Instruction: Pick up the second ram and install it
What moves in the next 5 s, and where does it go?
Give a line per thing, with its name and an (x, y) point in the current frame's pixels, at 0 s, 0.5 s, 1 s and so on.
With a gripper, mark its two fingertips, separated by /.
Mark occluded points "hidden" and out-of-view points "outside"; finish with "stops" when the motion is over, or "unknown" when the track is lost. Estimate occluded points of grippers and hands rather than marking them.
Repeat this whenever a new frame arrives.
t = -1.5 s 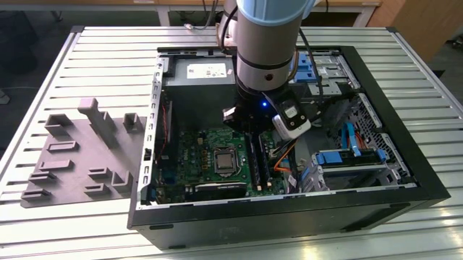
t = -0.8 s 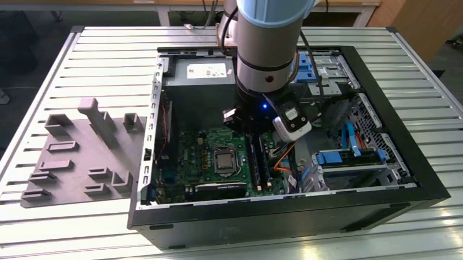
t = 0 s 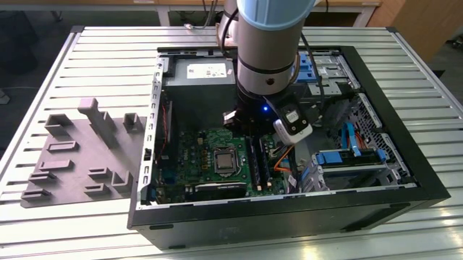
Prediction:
gripper: (255, 142)/(255, 142) (255, 144)/(255, 144) (256, 144)/(255, 145) (256, 145)/(255, 145) (256, 146)/(256, 146) (256, 147)/(256, 147) (256, 147)/(256, 147) (256, 148)/(256, 148) (256, 150)/(256, 150) stops

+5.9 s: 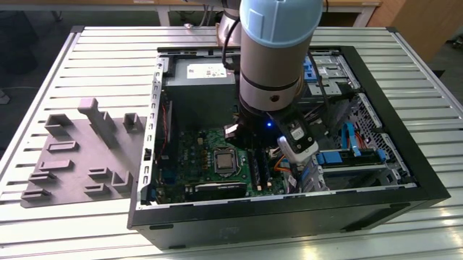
gripper: (257, 155)/(257, 155) (257, 155)/(257, 155) (257, 155)/(257, 155) (257, 155)/(257, 155) (258, 156)/(257, 156) (258, 158)/(258, 158) (258, 160)/(258, 160) (258, 162)/(258, 162) stops

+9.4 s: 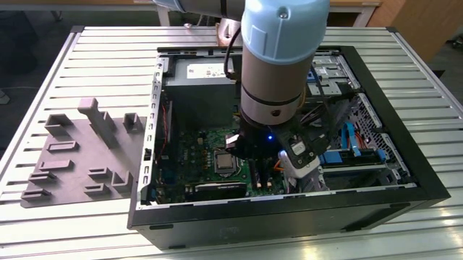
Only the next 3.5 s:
gripper: (258, 164)/(258, 164) (259, 161)/(259, 161) (260, 159)/(260, 159) (260, 158)/(259, 158) (259, 154)/(259, 154) (258, 150)/(258, 150) stops

